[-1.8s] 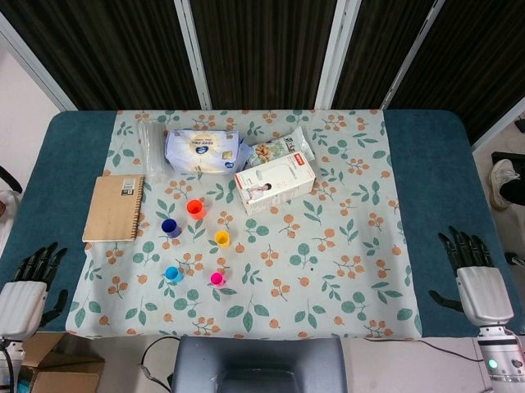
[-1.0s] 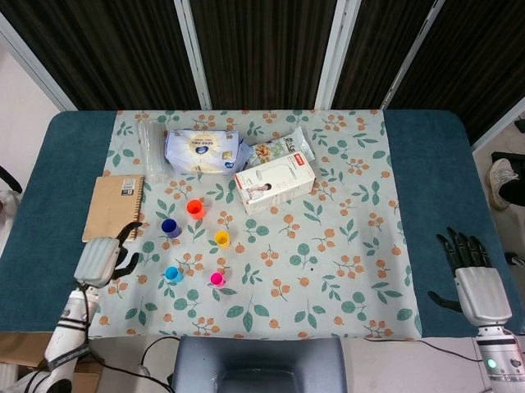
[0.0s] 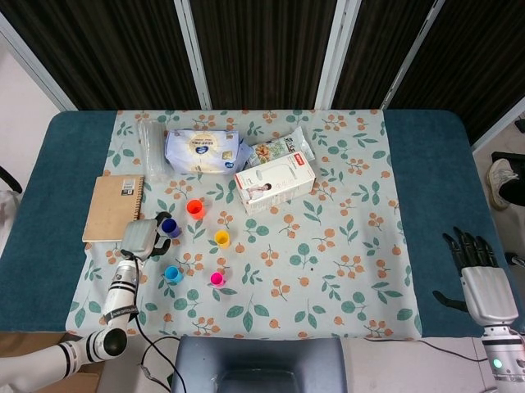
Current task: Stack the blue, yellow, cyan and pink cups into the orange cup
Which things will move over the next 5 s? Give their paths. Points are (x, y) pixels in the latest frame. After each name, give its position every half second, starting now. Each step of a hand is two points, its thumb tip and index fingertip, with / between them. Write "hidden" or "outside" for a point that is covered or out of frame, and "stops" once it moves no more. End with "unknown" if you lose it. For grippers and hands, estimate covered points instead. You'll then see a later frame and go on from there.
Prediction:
dark blue cup: (171, 228) (172, 228) (181, 213) (187, 204) (190, 207) stops
left robot hand: (168, 240)/(171, 216) (175, 237)/(176, 220) (183, 221)/(184, 204) (189, 213)/(190, 196) (192, 215)/(191, 193) (199, 220)/(198, 185) (213, 253)/(219, 223) (215, 254)/(221, 228) (216, 250)/(220, 228) (218, 249)/(223, 231) (221, 242)/(224, 226)

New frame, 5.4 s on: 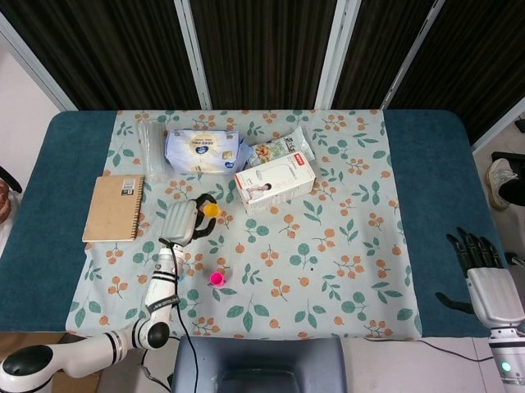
yellow cup: (212, 211) (194, 201) (192, 205) stops
cyan cup: (173, 275) (173, 275) (173, 275) (173, 275) (173, 275) (173, 276) (174, 273) (179, 242) (186, 204) (190, 204) (191, 205)
left robot hand: (214, 219)/(216, 202) (196, 210)/(197, 193) (194, 214)/(195, 190) (184, 247)/(185, 209) (172, 277)/(176, 242) (172, 284)/(176, 261) (176, 280)/(179, 265) (183, 249)/(184, 234) (190, 211)/(190, 196) (193, 212)/(192, 189) (200, 225)/(198, 190)
right robot hand: (436, 293)/(447, 235) (436, 294)/(446, 235) (435, 294)/(446, 236) (432, 298)/(440, 240) (430, 300)/(436, 242) (430, 300)/(436, 242) (431, 300)/(437, 242) (432, 299)/(439, 240) (435, 297)/(444, 239) (437, 296)/(448, 237) (434, 298)/(443, 239)

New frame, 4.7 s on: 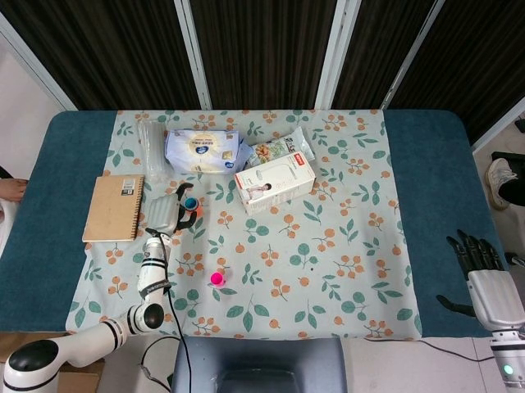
pink cup: (217, 280) (217, 280) (217, 280) (217, 280) (217, 280) (217, 276) (191, 207) stops
left robot hand: (194, 212)/(193, 185) (203, 234)/(201, 194) (202, 301)/(206, 259) (214, 292)/(218, 260) (218, 289)/(223, 272) (217, 282)/(221, 269) (195, 214)/(197, 201) (192, 207)/(191, 192) (191, 210)/(184, 181) (175, 241)/(171, 202) (153, 286)/(159, 244)
right robot hand: (436, 296)/(447, 237) (433, 299)/(441, 240) (427, 306)/(431, 246) (429, 306)/(434, 246) (430, 306)/(435, 246) (431, 305)/(436, 246) (433, 303)/(440, 243) (435, 300)/(442, 241) (434, 300)/(442, 241) (432, 303)/(439, 243) (430, 307)/(435, 247)

